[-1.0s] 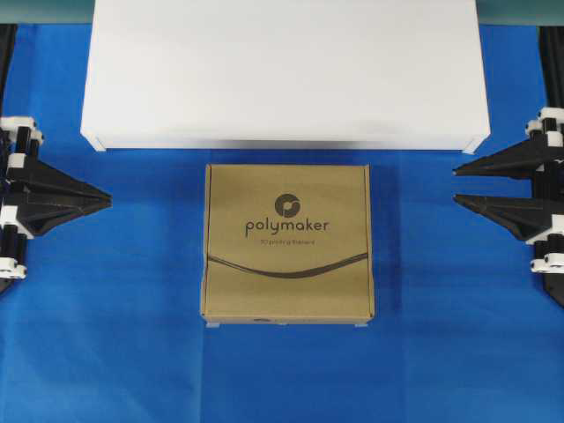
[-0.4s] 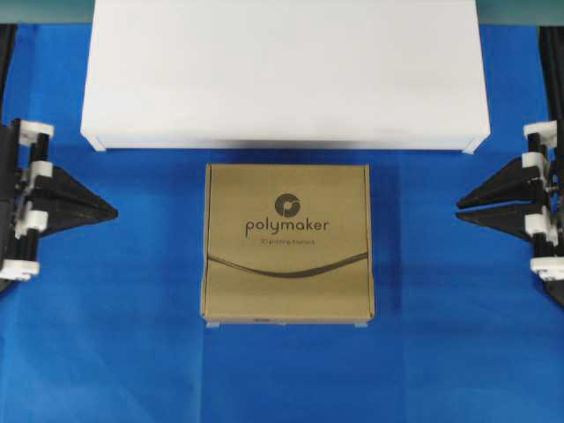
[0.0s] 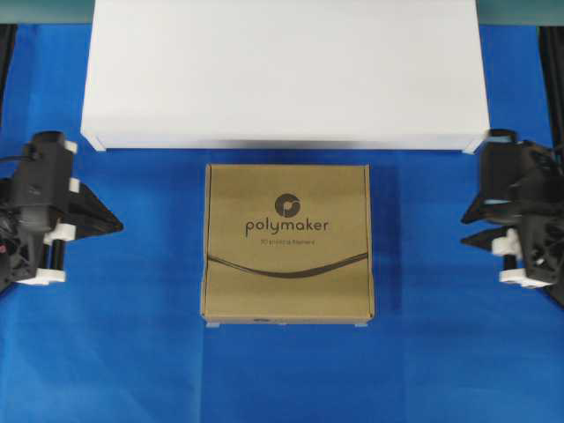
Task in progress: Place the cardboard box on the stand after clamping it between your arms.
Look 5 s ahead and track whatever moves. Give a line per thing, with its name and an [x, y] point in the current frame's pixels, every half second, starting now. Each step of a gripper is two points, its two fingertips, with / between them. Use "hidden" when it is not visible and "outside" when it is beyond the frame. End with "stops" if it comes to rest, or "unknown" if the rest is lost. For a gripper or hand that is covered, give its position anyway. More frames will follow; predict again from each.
brown Polymaker cardboard box: [287, 243] [287, 243] [287, 243] [287, 243] [286, 234] [284, 213] [283, 191] [284, 171] [279, 153] [282, 123] [285, 87]
robot's left gripper: [127, 221]/[126, 228] [157, 204]/[155, 263] [195, 218]/[194, 273] [222, 220]/[220, 274] [230, 214]/[227, 269] [222, 180]/[221, 241] [218, 158]/[218, 222] [220, 142]/[223, 205] [218, 123]/[221, 182] [222, 92]/[227, 150] [229, 36]/[238, 95]
robot's right gripper: [458, 237]/[458, 229] [432, 259]/[435, 202] [390, 262]/[394, 210] [352, 260]/[357, 209] [349, 259]/[353, 207] [353, 234]/[358, 176] [355, 216]/[360, 155] [355, 190]/[365, 131] [342, 169]/[346, 111] [342, 144]/[344, 89] [344, 103]/[347, 50]

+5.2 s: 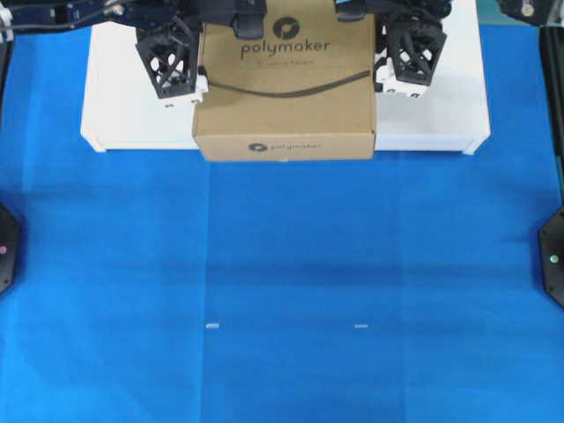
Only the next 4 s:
brown Polymaker cardboard box: [285, 74] [292, 35] [291, 43] [292, 53] [297, 50] [293, 56] stops
robot's left gripper: [231, 24]/[240, 82] outside/[252, 33] outside/[252, 26] [229, 1]/[242, 57] outside/[238, 45] outside/[206, 40] outside/[178, 49] [162, 48]/[178, 117] [119, 92]/[116, 167]
robot's right gripper: [342, 100]/[343, 47] [346, 63]/[348, 12] [344, 70]/[346, 22] [348, 80]/[349, 33] [365, 76]/[367, 30] [376, 74]/[380, 28] [412, 58]/[425, 5] [417, 93]/[436, 36] [459, 132]/[473, 72]

